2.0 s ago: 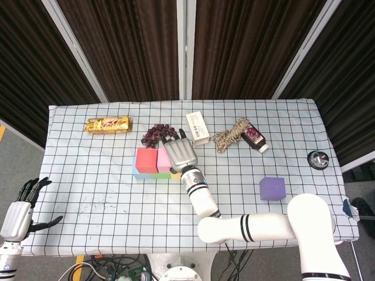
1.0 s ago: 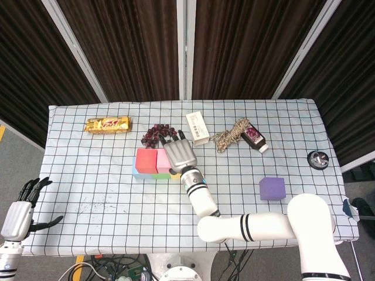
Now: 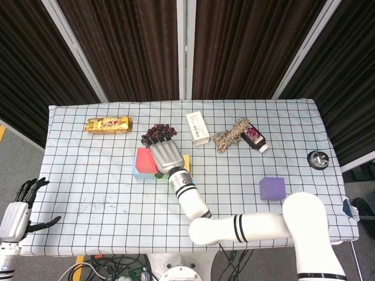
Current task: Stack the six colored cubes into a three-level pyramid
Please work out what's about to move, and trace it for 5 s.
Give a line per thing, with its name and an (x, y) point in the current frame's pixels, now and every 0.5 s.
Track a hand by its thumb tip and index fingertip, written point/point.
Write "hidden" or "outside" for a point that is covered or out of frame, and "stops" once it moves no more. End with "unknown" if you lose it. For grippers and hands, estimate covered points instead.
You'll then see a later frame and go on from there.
left robot hand: (60, 217)/(49, 182) (58, 217)/(46, 182) (59, 217)/(47, 182) (64, 218)/(55, 183) (69, 220)/(62, 183) stops
right robot hand: (156, 175)/(142, 136) (148, 173)/(137, 135) (145, 170)/(135, 132) (144, 167)/(133, 130) (144, 168)/(133, 130) stops

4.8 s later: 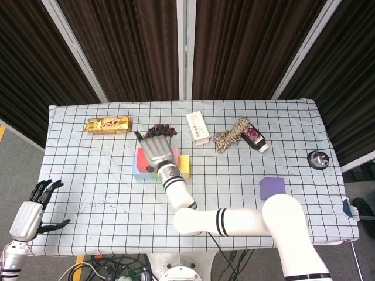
left robot hand: (70, 220)/(63, 184) (70, 220)/(63, 184) (70, 220)/(63, 184) (70, 220)/(63, 184) (69, 220)/(63, 184) (68, 220)/(62, 183) (68, 218)/(61, 182) (70, 217)/(63, 181) (76, 219)/(70, 182) (80, 219)/(76, 183) (83, 219)/(78, 183)
right robot hand: (146, 169)/(135, 132) (147, 169)/(135, 132) (148, 169)/(135, 133) (147, 169)/(135, 133) (147, 171)/(134, 136) (146, 175)/(131, 137) (184, 172)/(169, 132) (244, 184)/(235, 143) (269, 198)/(261, 159) (279, 201)/(270, 164) (272, 197)/(267, 161)

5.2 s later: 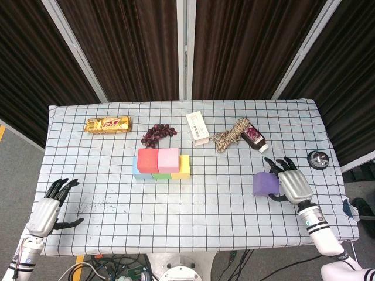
purple cube: (266, 184) (223, 155) (171, 150) (159, 148) (156, 150) (154, 152) stops
left robot hand: (83, 219)/(79, 183) (81, 218)/(76, 183) (79, 218)/(73, 182) (77, 218)/(71, 182) (76, 218)/(70, 182) (76, 218)/(69, 183) stops
right robot hand: (269, 195)/(265, 159) (229, 168)/(220, 125) (177, 160)/(156, 119) (162, 158)/(145, 118) (160, 160)/(143, 121) (156, 163)/(141, 123) stops

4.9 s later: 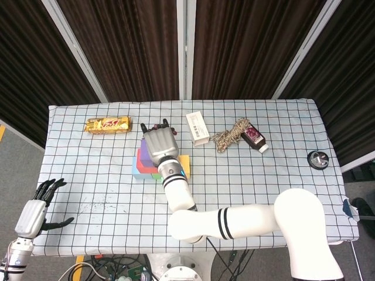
right robot hand: (154, 163)/(142, 124) (153, 163)/(141, 124) (153, 163)/(141, 124) (154, 165)/(142, 126) (155, 166)/(142, 126) (173, 156)/(164, 113) (200, 157)/(195, 118) (206, 162)/(204, 128) (196, 164)/(194, 131) (190, 164)/(188, 132) (190, 163)/(188, 129)

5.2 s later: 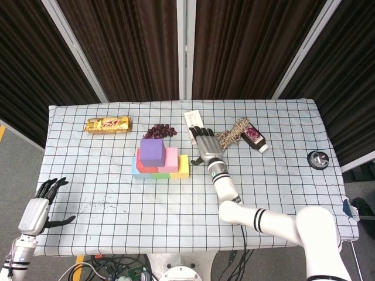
left robot hand: (75, 217)/(68, 182) (75, 216)/(68, 181) (74, 216)/(67, 181) (73, 216)/(66, 182) (73, 217)/(66, 182) (74, 217)/(67, 182) (74, 217)/(67, 182) (74, 217)/(67, 182) (73, 215)/(66, 181) (70, 213)/(61, 177) (67, 212)/(58, 176)
right robot hand: (191, 162)/(189, 128) (187, 158)/(186, 124) (181, 159)/(181, 124) (179, 158)/(180, 124) (178, 159)/(179, 124) (179, 158)/(180, 124) (178, 158)/(179, 124) (180, 157)/(180, 123) (194, 155)/(195, 119) (236, 171)/(237, 133) (277, 196)/(277, 158)

